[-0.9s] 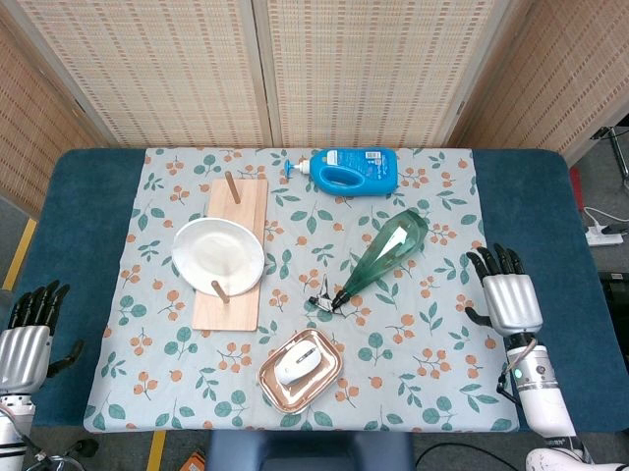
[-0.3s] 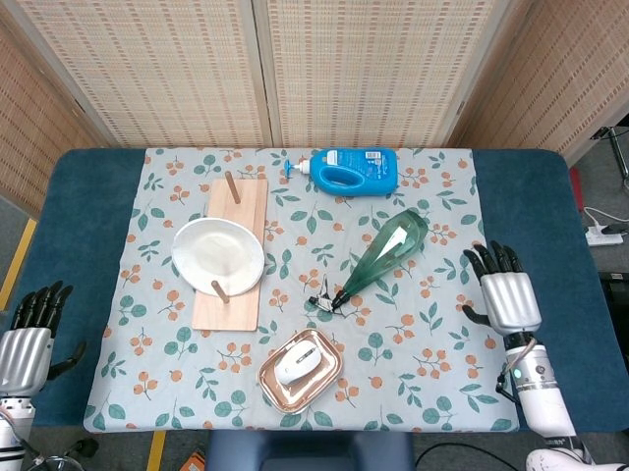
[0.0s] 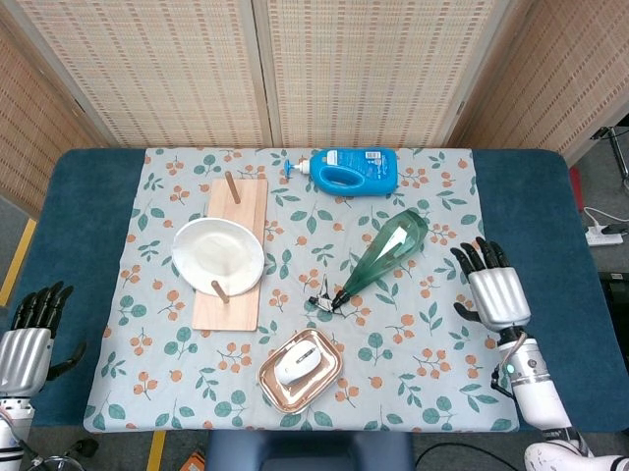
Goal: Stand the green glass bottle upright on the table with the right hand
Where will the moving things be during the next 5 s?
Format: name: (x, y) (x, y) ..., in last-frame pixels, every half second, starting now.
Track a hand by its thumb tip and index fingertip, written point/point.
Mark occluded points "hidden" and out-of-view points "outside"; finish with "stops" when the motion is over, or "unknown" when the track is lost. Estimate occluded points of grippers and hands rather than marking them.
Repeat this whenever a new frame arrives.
green glass spray bottle: (379, 256) (379, 256) (379, 256) (379, 256) (379, 256) (379, 259) (371, 252) (379, 227) (385, 225) (387, 229) (387, 230)
right robot hand: (455, 305)/(452, 249) (401, 282)/(390, 269) (362, 280)/(351, 261) (353, 283)/(343, 265) (349, 287)/(339, 269) (348, 289)/(337, 270) (345, 279)/(336, 258) (362, 244)/(374, 203) (386, 231)/(414, 201) (385, 232)/(414, 199) (380, 230)/(405, 204)

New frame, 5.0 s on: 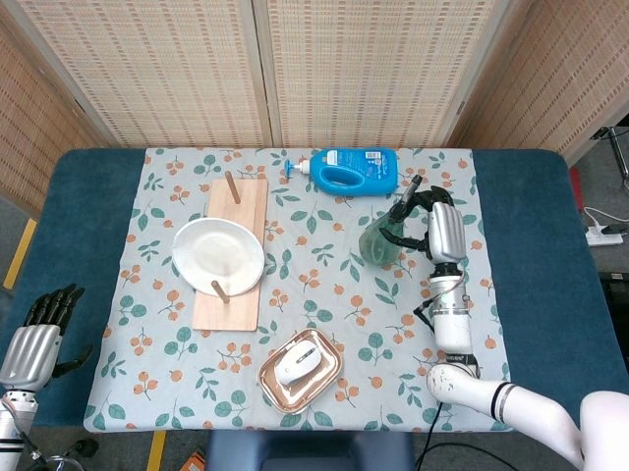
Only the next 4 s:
right robot hand: (380, 230)/(405, 204) (381, 227)/(405, 204) (380, 227)/(404, 205) (378, 230)/(400, 207) (376, 235)/(396, 209) (381, 244)/(400, 206) (413, 260)/(428, 208) (479, 272)/(471, 215) (505, 271)/(503, 218)

